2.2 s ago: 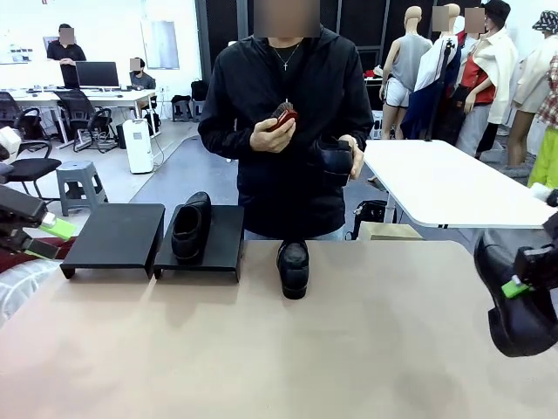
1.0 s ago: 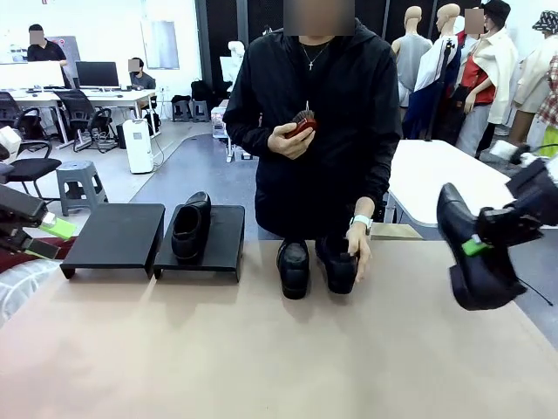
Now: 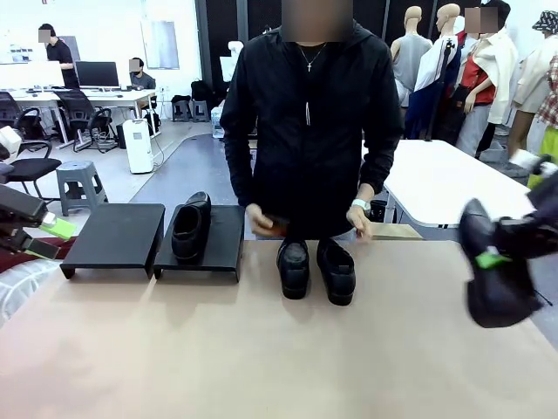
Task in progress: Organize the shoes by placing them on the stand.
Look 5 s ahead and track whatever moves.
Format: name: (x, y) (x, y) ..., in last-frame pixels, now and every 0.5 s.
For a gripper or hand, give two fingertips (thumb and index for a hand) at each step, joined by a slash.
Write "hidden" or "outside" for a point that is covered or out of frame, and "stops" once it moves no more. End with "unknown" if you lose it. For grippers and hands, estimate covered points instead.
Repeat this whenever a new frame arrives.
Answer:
black leather shoe: (495, 266) (338, 304) (271, 321) (274, 341) (276, 350) (270, 351) stops
hand on the left: (271, 224)/(273, 234) outside outside outside outside (267, 244)/(262, 253) (266, 243)/(261, 252) (270, 244)/(264, 254) (267, 244)/(261, 254) stops
hand on the right: (358, 231)/(366, 241) (349, 237)/(353, 250) outside outside outside outside outside (366, 242)/(372, 253) stops
robot's right gripper: (475, 264)/(473, 263) (329, 302)/(328, 302) (257, 310)/(256, 309) (257, 340)/(256, 339) (260, 342)/(258, 342) (264, 341)/(254, 339) (338, 311)/(307, 300) (521, 310)/(498, 278) (556, 292)/(538, 253) (556, 298)/(537, 259) (556, 299)/(538, 259)

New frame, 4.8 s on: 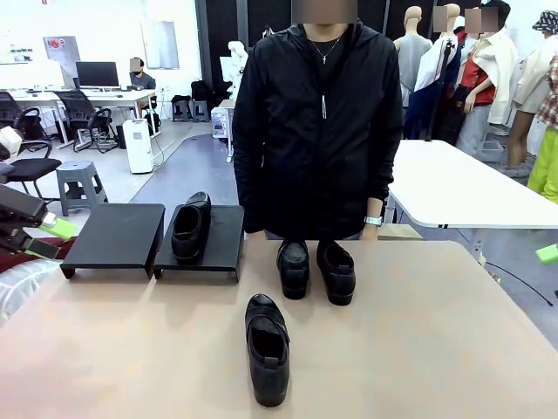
black leather shoe: (268, 350) (268, 350) (268, 350) (268, 350) (268, 350) (268, 350) (268, 350) (266, 351) (259, 336) (243, 293) (231, 252)
robot's left gripper: (72, 234)/(57, 251) (72, 234)/(57, 251) (127, 229)/(92, 252) (268, 355)/(215, 366) (274, 330)/(227, 340) (267, 336)/(220, 342) (261, 343)/(224, 346) (250, 350)/(237, 351) (249, 346)/(248, 346) (242, 318)/(240, 317) (206, 239)/(205, 239)

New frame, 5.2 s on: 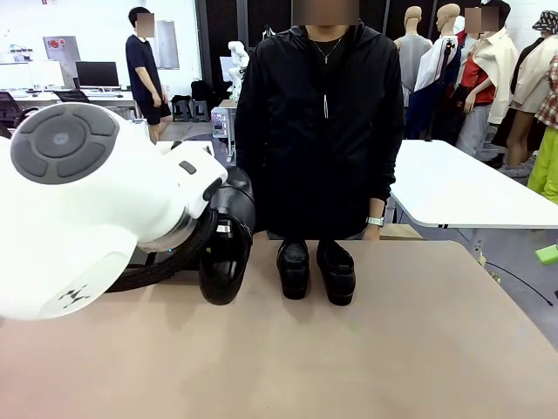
black leather shoe: (228, 236) (225, 237) (228, 229) (231, 219) (228, 219) (223, 235) stops
robot's left gripper: (209, 247)/(207, 247) (208, 252)/(206, 252) (200, 209)/(199, 210) (222, 212)/(220, 212) (215, 212)/(214, 212) (220, 212)/(208, 212) (227, 202)/(197, 204) (213, 216)/(171, 220) (144, 242)/(108, 257) (59, 251)/(45, 270) (60, 239)/(45, 259)

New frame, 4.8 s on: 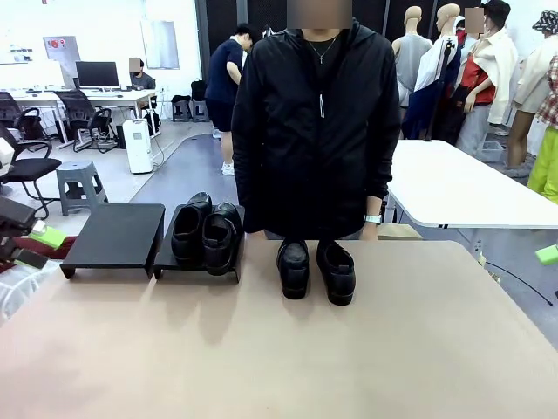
hand on the left: (265, 243)/(259, 253) (265, 243)/(259, 253) (265, 243)/(259, 253) (265, 243)/(259, 253) (264, 243)/(258, 254) (264, 244)/(258, 254) (264, 245)/(257, 255) (264, 246)/(258, 256) (265, 248)/(259, 258) (272, 250)/(266, 259) (278, 248)/(272, 258)
hand on the right: (360, 242)/(365, 253) (360, 242)/(365, 253) (360, 242)/(366, 253) (361, 242)/(366, 253) (360, 242)/(365, 253) (360, 242)/(365, 253) (361, 242)/(366, 253) (364, 242)/(370, 254) (368, 243)/(373, 254) (375, 243)/(381, 255) (380, 244)/(385, 255)
robot's right gripper: (556, 299)/(538, 260) (556, 299)/(538, 260) (554, 298)/(534, 259) (397, 241)/(358, 225) (351, 235)/(310, 225) (350, 236)/(311, 229) (321, 245)/(287, 242) (320, 259)/(286, 256) (318, 263)/(288, 259) (308, 265)/(294, 262) (303, 265)/(302, 265)

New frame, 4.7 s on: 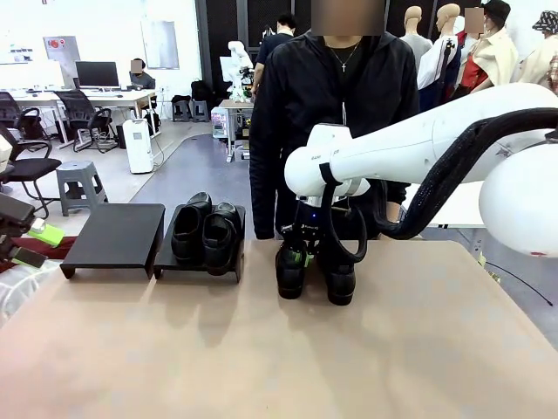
black leather shoe: (291, 268) (288, 268) (275, 280) (264, 311) (264, 319) (229, 357) (208, 353) stops
hand on the left: (275, 251)/(269, 260) (280, 247)/(274, 257) (280, 243)/(274, 254) (276, 243)/(270, 253) (268, 245)/(262, 256) (261, 245)/(255, 256) outside outside (259, 243)/(252, 253) stops
hand on the right: (378, 244)/(384, 255) (381, 244)/(386, 256) (376, 244)/(381, 255) (372, 244)/(377, 255) (366, 244)/(371, 256) outside (364, 242)/(369, 253) stops
robot's right gripper: (305, 265)/(298, 264) (302, 265)/(301, 265) (296, 267)/(295, 267) (285, 301)/(284, 301) (283, 311)/(282, 311) (244, 353)/(243, 353) (220, 348)/(219, 348) (225, 339)/(201, 334) (361, 321)/(315, 320) (474, 265)/(449, 259) (475, 248)/(458, 233)

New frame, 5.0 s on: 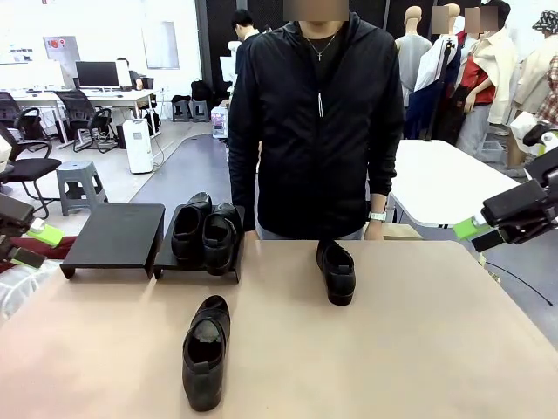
robot's left gripper: (60, 240)/(43, 260) (60, 240)/(43, 260) (60, 240)/(43, 260) (62, 241)/(45, 260) (187, 322)/(145, 323) (264, 330)/(216, 325) (255, 327)/(208, 323) (255, 340)/(209, 342) (246, 354)/(203, 356) (237, 358)/(214, 359) (225, 362)/(223, 362)

